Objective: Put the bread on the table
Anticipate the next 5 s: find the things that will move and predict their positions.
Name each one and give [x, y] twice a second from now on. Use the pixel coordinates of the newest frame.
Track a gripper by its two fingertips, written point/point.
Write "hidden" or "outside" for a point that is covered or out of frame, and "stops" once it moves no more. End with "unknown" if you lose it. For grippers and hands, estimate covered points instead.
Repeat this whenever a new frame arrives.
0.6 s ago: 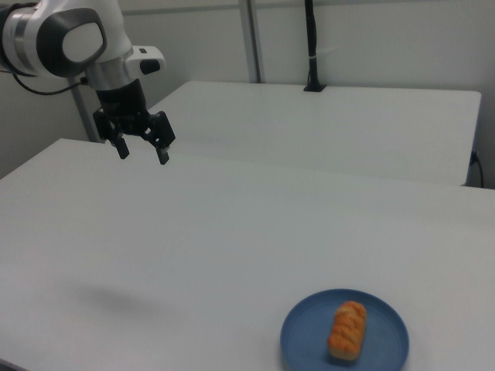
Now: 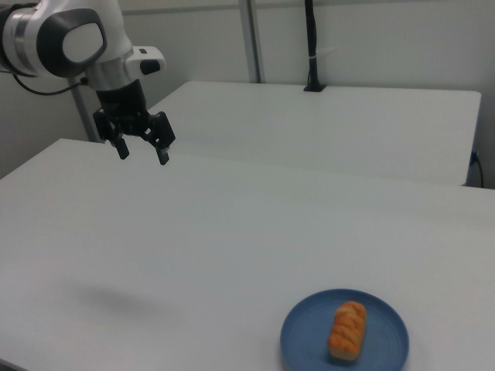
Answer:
golden bread loaf: [347, 330] [347, 330] [347, 330] [347, 330] [347, 330] [347, 330] [347, 330] [347, 330] [348, 331] [346, 325] [336, 296]
gripper: [163, 161]/[127, 156] [165, 165]/[129, 159] [171, 174]/[135, 168] [217, 178]/[182, 172] [281, 201]/[241, 195] [334, 236]/[288, 231] [350, 283]/[304, 276] [366, 324]/[319, 315] [371, 341]/[329, 333] [358, 343]/[337, 339] [356, 334]/[337, 331]

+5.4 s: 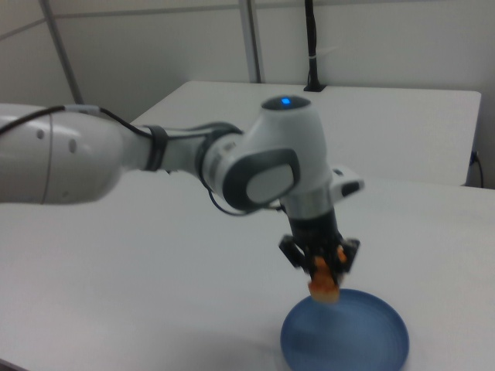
golden bread loaf: [328, 273] [285, 203] [250, 176] [222, 186] [218, 192] [218, 197] stops
gripper: [338, 287]/[318, 285] [299, 201]/[282, 200] [248, 176]/[232, 174] [224, 191]/[211, 189] [225, 204]/[212, 201] [229, 203]/[204, 198] [227, 175]/[199, 169] [201, 148]/[169, 139] [157, 143]/[122, 131] [122, 155]/[89, 144] [143, 158]/[109, 150]

